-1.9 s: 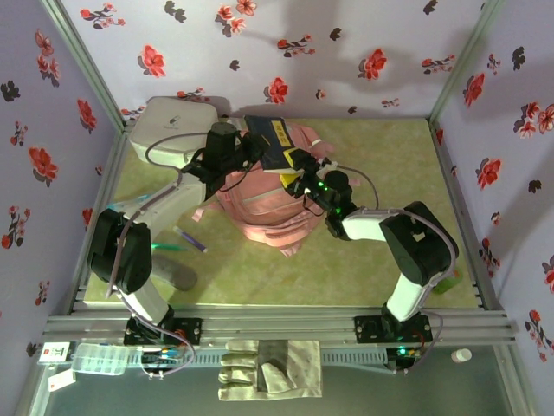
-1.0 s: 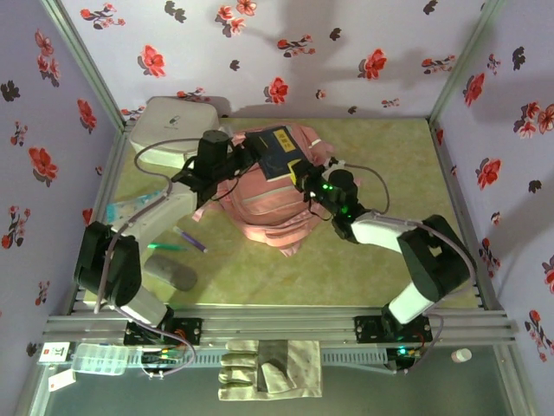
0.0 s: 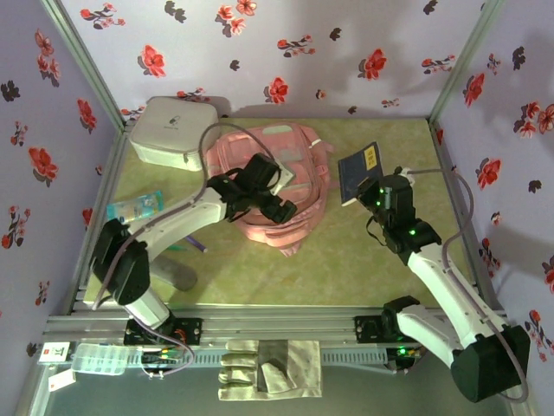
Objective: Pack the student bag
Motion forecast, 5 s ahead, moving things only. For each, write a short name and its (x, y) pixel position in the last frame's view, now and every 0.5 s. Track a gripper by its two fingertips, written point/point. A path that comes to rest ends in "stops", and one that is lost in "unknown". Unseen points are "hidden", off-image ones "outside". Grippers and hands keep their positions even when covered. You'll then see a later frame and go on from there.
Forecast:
dark blue book with yellow label: (361, 173) (361, 175) (360, 176) (360, 177) (351, 188) (326, 192) (301, 187) (286, 170) (282, 166) (281, 166) hidden
robot's left gripper: (267, 190)/(289, 208) (270, 197)/(284, 212) (274, 197)/(281, 209) (279, 199)/(279, 199) (276, 159)/(276, 159) (279, 157)/(279, 157) (282, 156)/(283, 156) (282, 155)/(282, 155) (282, 154)/(282, 154) (280, 155)/(280, 155) (264, 154)/(291, 164)
robot's right gripper: (366, 183)/(368, 185) (368, 184)/(370, 186) (366, 187)/(368, 188) (369, 187)/(370, 188) (367, 196)/(369, 198) (335, 199)/(336, 201) (312, 195)/(313, 196) (296, 180)/(296, 181) (289, 173)/(289, 176) (309, 175)/(311, 187) (353, 184)/(363, 203)

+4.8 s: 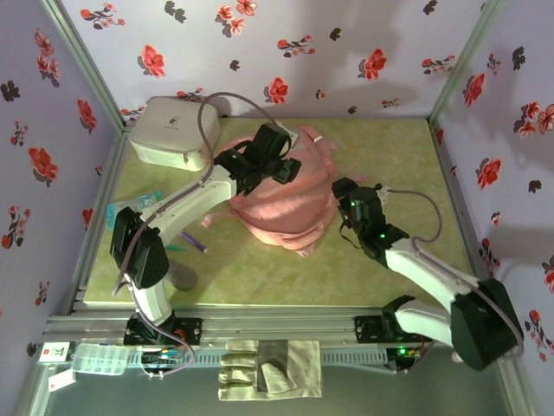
pink backpack: (279, 184) (278, 183) (277, 183) (282, 181) (289, 178) (295, 176) (296, 175) (301, 172) (309, 169) (315, 167) (318, 166)
robot's left gripper: (275, 155)/(292, 164) (225, 168)/(252, 167) (226, 193)/(244, 186) (254, 195)/(268, 189) (254, 194)/(269, 187) (238, 200)/(249, 194) (246, 193)/(248, 192) (257, 189)/(257, 189) (265, 187)/(265, 187) (276, 184)/(276, 183) (277, 184)/(277, 184)
robot's right gripper: (339, 183)/(346, 200) (339, 185)/(354, 201) (311, 193)/(329, 205) (324, 188)/(341, 198) (343, 175)/(361, 186) (326, 201)/(344, 212) (320, 211)/(336, 222) (337, 202)/(354, 211) (338, 195)/(357, 202) (292, 217)/(300, 218) (296, 203)/(303, 203)

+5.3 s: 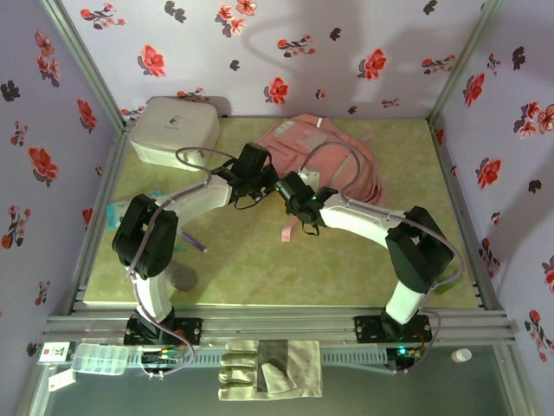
pink backpack: (319, 166) (318, 166) (318, 166) (317, 166) (316, 166) (308, 167) (299, 168) stops
robot's left gripper: (278, 183)/(278, 183) (278, 183)/(278, 183) (277, 184)/(277, 184) (275, 184)/(276, 184) (274, 186)/(274, 186) (250, 185)/(263, 180) (252, 202)/(267, 192) (257, 207)/(266, 196) (263, 205)/(268, 200) (266, 200)/(266, 199) (265, 201)/(265, 200)
robot's right gripper: (300, 200)/(306, 201) (304, 201)/(306, 201) (324, 212)/(328, 212) (324, 211)/(325, 212) (343, 219)/(343, 219) (313, 221)/(313, 221) (285, 216)/(285, 216) (284, 215)/(284, 215) (284, 215)/(284, 215) (310, 217)/(311, 217) (311, 219)/(315, 219)

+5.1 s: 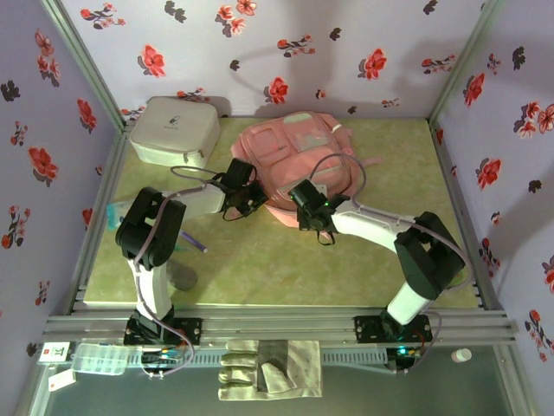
robot's left gripper: (264, 201)/(265, 200) (264, 201)/(264, 200) (251, 198)/(258, 194) (235, 198)/(250, 189) (250, 208)/(261, 198) (253, 208)/(255, 207) (254, 204)/(255, 203) (247, 204)/(254, 202) (257, 196)/(277, 204) (282, 202)/(290, 215) (288, 208)/(291, 214)
robot's right gripper: (310, 218)/(315, 218) (325, 216)/(325, 216) (328, 216)/(329, 216) (281, 217)/(281, 217) (274, 216)/(275, 216) (289, 216)/(290, 216) (320, 210)/(320, 210) (323, 210)/(324, 210) (309, 212)/(309, 212) stops

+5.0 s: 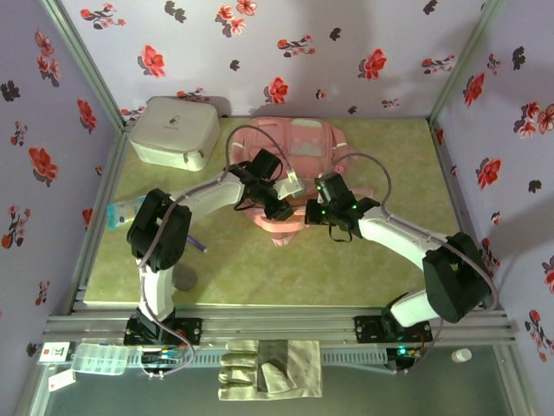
robot's left gripper: (288, 208)/(291, 214) (288, 209)/(289, 210) (283, 211)/(283, 212) (277, 212)/(277, 213) (271, 209)/(277, 220) (291, 212)/(296, 218) (289, 218)/(290, 218) (284, 222)/(284, 222) (278, 213)/(288, 226) (271, 196)/(280, 215) (279, 201)/(282, 209)
robot's right gripper: (310, 211)/(310, 211) (321, 208)/(322, 208) (313, 213)/(315, 213) (330, 204)/(330, 204) (320, 201)/(321, 201) (315, 205)/(315, 205) (324, 203)/(324, 203) (335, 195)/(336, 195) (336, 186)/(351, 190) (334, 191)/(356, 197) (333, 189)/(356, 196)

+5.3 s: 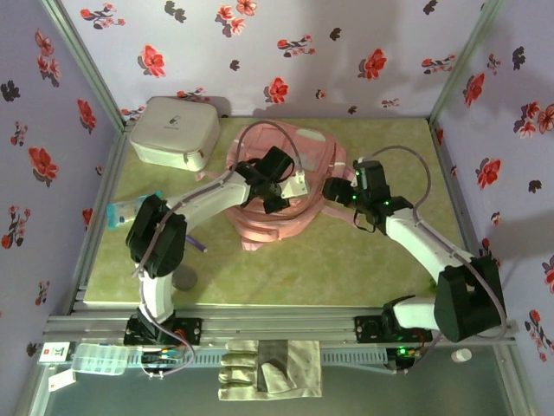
pink backpack: (282, 179) (279, 183) (275, 187) (274, 188) (274, 188) (274, 188) (279, 188) (288, 186) (292, 185) stops
robot's left gripper: (283, 199)/(283, 200) (277, 196)/(278, 197) (274, 197)/(275, 198) (273, 196)/(273, 197) (273, 196)/(273, 197) (273, 197)/(273, 197) (278, 197)/(278, 198) (291, 193)/(292, 194) (298, 193)/(298, 194) (295, 189)/(295, 189) (294, 190)/(294, 190)
robot's right gripper: (329, 186)/(350, 193) (316, 173)/(332, 180) (306, 172)/(323, 178) (306, 178)/(318, 182) (312, 182)/(318, 184) (318, 187)/(319, 187) (324, 189)/(324, 189) (311, 215)/(311, 215) (298, 220)/(298, 220) (321, 195)/(333, 203) (313, 177)/(322, 192)

